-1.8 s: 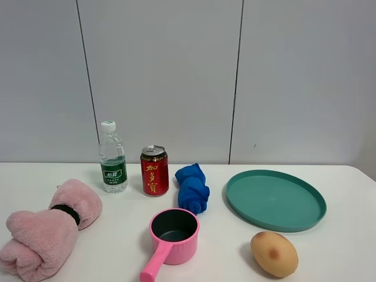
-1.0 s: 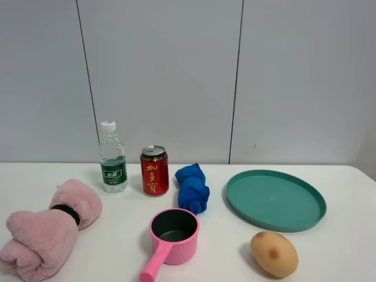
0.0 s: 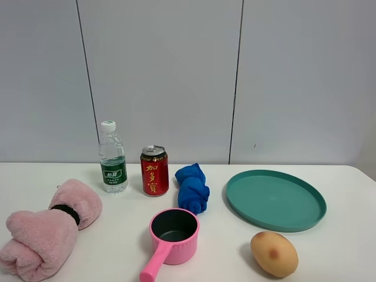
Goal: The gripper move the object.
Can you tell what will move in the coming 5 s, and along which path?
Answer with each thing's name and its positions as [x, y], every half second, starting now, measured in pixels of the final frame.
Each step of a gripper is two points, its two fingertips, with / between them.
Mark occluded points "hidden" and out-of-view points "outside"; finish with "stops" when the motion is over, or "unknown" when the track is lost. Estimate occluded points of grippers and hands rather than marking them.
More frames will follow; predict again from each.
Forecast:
black robot gripper: outside outside outside [316, 88]/[362, 99] [226, 141]/[271, 133] [169, 181]/[214, 161] [164, 201]/[211, 180] [163, 210]/[211, 193] [165, 218]/[216, 205] [176, 227]/[228, 214] [178, 225]/[226, 214]

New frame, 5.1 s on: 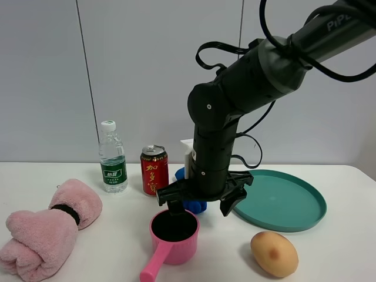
pink saucepan: [172, 241] [172, 241] [172, 241] [175, 238] [176, 210] [207, 178] [264, 160] [290, 167] [276, 188] [269, 197] [271, 197]
black robot gripper: [177, 226]/[224, 215] [178, 233]/[223, 221] [183, 236]/[216, 226] [195, 232]/[207, 229] [199, 206]/[206, 203] [229, 171]/[236, 169] [284, 155]/[291, 153] [308, 162]/[313, 160] [293, 185]/[298, 184] [276, 195]/[298, 194] [267, 190]/[309, 190]

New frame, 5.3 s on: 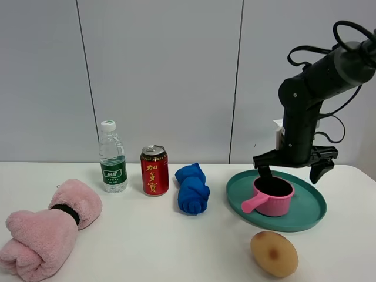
black robot gripper: [268, 183]/[313, 183] [295, 98]/[349, 87] outside outside outside outside outside outside outside outside outside

